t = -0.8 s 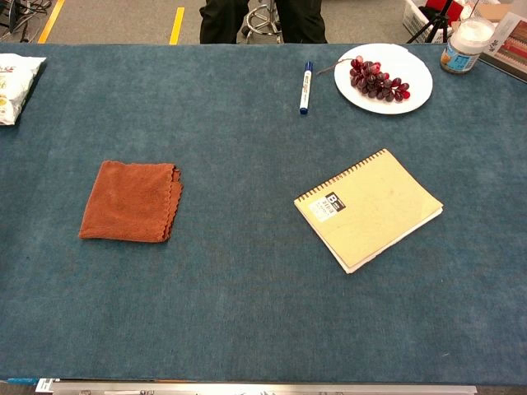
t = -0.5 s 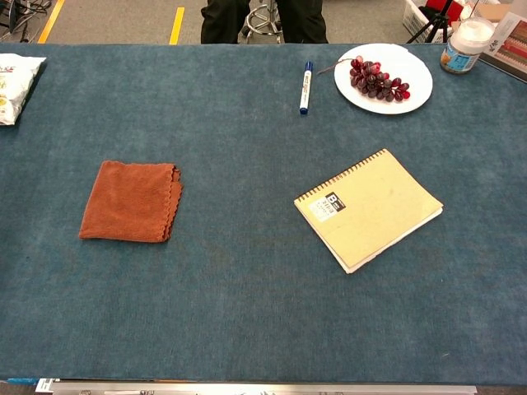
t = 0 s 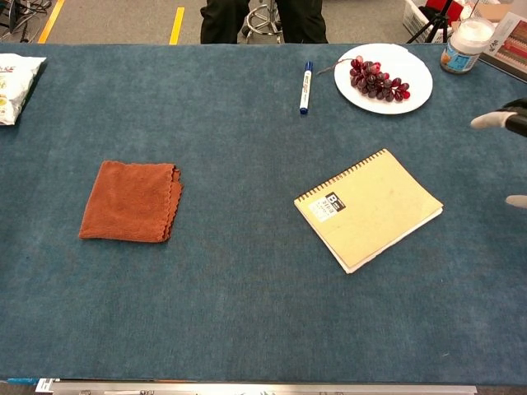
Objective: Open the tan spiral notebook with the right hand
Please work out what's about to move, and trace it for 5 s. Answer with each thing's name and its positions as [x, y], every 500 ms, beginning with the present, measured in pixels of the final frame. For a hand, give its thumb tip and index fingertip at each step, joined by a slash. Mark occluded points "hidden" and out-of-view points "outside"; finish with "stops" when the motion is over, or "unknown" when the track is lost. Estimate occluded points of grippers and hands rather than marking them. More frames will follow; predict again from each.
tan spiral notebook: [368, 209] [368, 209] [365, 207] [349, 201] [345, 200] [345, 200] [345, 200] [355, 202] [369, 204] stops
white five-fingered robot hand: [507, 200]/[472, 124] [458, 212]/[416, 142] [433, 208]/[391, 143] [413, 182]/[373, 117] [402, 171]/[360, 110] [323, 198]/[280, 152] [298, 211]/[255, 171] [308, 223]/[262, 184] [345, 223]/[296, 181] [394, 212]/[356, 176] [411, 218]/[380, 190]

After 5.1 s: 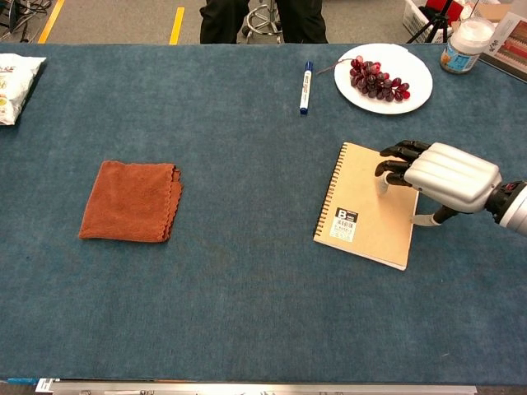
tan spiral notebook: [369, 204] [369, 204] [362, 200] [341, 193] [318, 188] [297, 183] [357, 192] [397, 213] [371, 206] [362, 209] [362, 209]
white five-fingered robot hand: [412, 220]/[382, 192] [417, 216]/[387, 189] [407, 210]/[378, 186] [387, 196]/[366, 183] [362, 186]/[350, 179] [335, 168]/[328, 165] [395, 166]/[387, 165] [393, 153]/[385, 156] [315, 155]/[305, 160] [324, 164]/[271, 110] [367, 128]/[329, 70]

